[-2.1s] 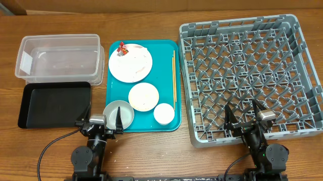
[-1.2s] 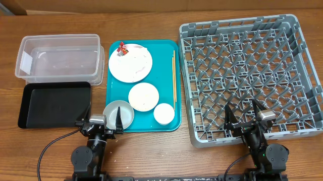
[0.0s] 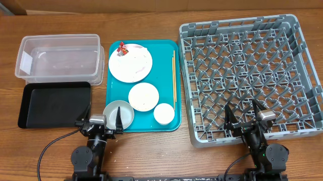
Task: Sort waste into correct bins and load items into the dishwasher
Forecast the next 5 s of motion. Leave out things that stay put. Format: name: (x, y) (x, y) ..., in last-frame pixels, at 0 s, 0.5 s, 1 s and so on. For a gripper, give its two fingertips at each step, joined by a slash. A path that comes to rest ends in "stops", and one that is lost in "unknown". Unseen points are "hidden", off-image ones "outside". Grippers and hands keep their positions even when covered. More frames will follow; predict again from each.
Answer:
red wrapper: (122, 49) (122, 49) (122, 49) (122, 49) hidden hidden (144, 37) (114, 13) hidden (55, 70) (55, 70)
crumpled white napkin: (133, 60) (133, 60) (133, 60) (133, 60) (133, 60) (133, 60) (134, 63) (111, 33) (82, 63) (71, 68) (69, 62)
robot's left gripper: (91, 105)/(118, 107) (91, 105)/(118, 107) (97, 100)/(125, 107) (91, 67)/(121, 75) (130, 42)/(153, 54) (125, 59)/(146, 62) (136, 61)/(136, 61) (119, 44)/(119, 44) (64, 62)/(64, 62) (62, 68)/(73, 47) (53, 33)/(78, 21)
robot's right gripper: (227, 105)/(252, 99) (227, 105)/(253, 99) (227, 104)/(254, 95) (234, 89)/(263, 80) (216, 70)/(238, 66) (212, 73)/(231, 71) stops

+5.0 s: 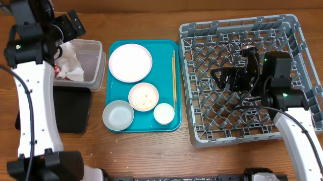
pale pink bowl: (143, 97) (143, 97) (143, 97) (143, 97) (143, 97) (144, 96) (143, 93) (142, 87) (124, 77) (106, 66) (86, 85)
white rice: (144, 98) (144, 98) (144, 98) (144, 98) (144, 98) (144, 97) (144, 95) (142, 89) (124, 79) (106, 69) (85, 90)
robot's left gripper: (53, 33)/(78, 21) (61, 40)/(81, 34) (63, 37)/(83, 39) (121, 54)/(137, 57) (146, 70)/(157, 78) (153, 83)/(161, 85) (150, 85)/(160, 85) (156, 90)/(156, 90) (156, 91)/(156, 91) (135, 68)/(135, 68) (83, 84)/(83, 83)

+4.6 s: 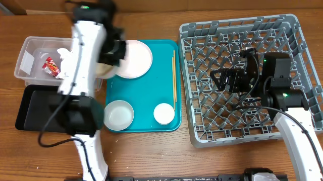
pale pink bowl: (103, 64) (82, 91) (68, 102) (60, 94) (49, 91) (61, 86) (95, 75) (129, 64) (133, 76) (133, 88) (132, 88)
white rice: (102, 67) (80, 96) (68, 111) (64, 111) (56, 116) stops
robot's left gripper: (120, 66)/(120, 66) (80, 94)/(80, 94) (79, 93)/(79, 93) (55, 91)/(55, 91) (46, 85)/(46, 85) (45, 85)/(45, 85) (52, 83)/(52, 83) (135, 56)/(135, 56) (146, 86)/(146, 86) (144, 94)/(149, 98) (154, 85)/(160, 94)

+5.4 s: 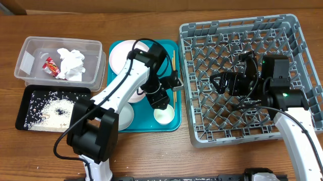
white cup: (164, 114) (164, 113) (159, 88) (166, 68) (171, 62) (175, 61) (180, 59) (205, 79) (214, 106) (210, 124) (209, 125)
robot's left gripper: (160, 100)/(165, 108) (161, 103)/(163, 105) (154, 83)/(154, 83) (158, 59)/(158, 59) (169, 56)/(169, 56) (172, 57)/(172, 57) (169, 59)/(171, 60) (146, 54)/(151, 55) (144, 54)/(151, 55) (143, 56)/(150, 57) (143, 56)/(150, 58)
robot's right gripper: (211, 79)/(230, 78) (211, 80)/(230, 79) (207, 80)/(225, 78) (193, 75)/(204, 67) (180, 77)/(184, 65) (178, 76)/(182, 63) (181, 71)/(186, 64) (209, 84)/(222, 87) (212, 117)/(229, 117) (206, 128)/(223, 128) (195, 116)/(219, 116)

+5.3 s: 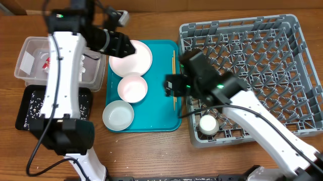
robot's left gripper: (124, 49)/(132, 50) (98, 39)/(110, 40) (80, 35)/(105, 35) (67, 35)/(96, 34) stops
robot's right gripper: (161, 85)/(183, 82) (144, 88)/(157, 87) (145, 91)/(151, 90) (145, 92)/(154, 88) (141, 91)/(157, 84) (139, 69)/(154, 59) (139, 59)/(156, 50) (144, 83)/(159, 74) (150, 88)/(154, 85) (160, 78)/(160, 78) (222, 32)/(222, 32)

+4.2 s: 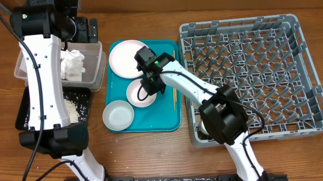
pale pink bowl: (141, 93) hidden hidden hidden (209, 33) (210, 33) (203, 42) (197, 54) (196, 57) stops
grey bowl: (118, 115) (118, 115) (118, 115) (118, 115) (118, 115) (118, 115) (118, 115) (118, 115) (118, 115) (118, 115) (128, 105)
robot's right gripper: (154, 89)/(154, 89) (182, 47)/(183, 47) (230, 32)/(230, 32) (232, 32)/(232, 32) (218, 37)/(219, 37) (219, 37)/(219, 37) (209, 45)/(217, 42) (184, 55)/(201, 49) (141, 83)/(160, 79) (129, 108)/(142, 103) (136, 110)/(136, 110)

